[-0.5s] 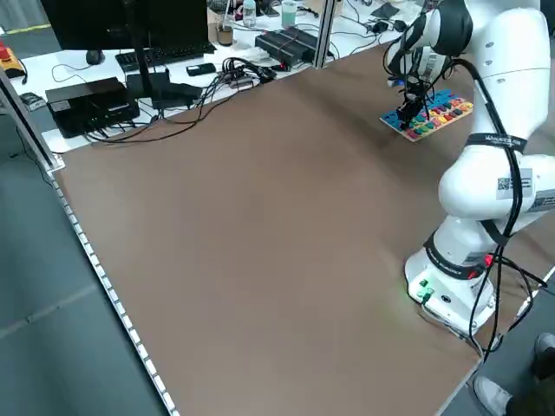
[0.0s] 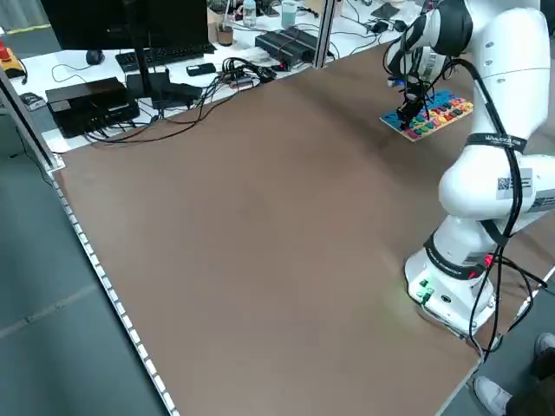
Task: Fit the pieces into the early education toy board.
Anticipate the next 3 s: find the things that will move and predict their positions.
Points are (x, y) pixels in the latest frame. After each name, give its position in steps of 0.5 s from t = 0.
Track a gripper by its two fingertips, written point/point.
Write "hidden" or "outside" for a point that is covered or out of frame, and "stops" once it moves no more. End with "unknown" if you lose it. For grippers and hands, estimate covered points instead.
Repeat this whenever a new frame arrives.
black robot gripper: (402, 129)/(407, 127) (383, 101)/(393, 97) (364, 72)/(379, 67) (345, 44)/(365, 37) outside outside outside

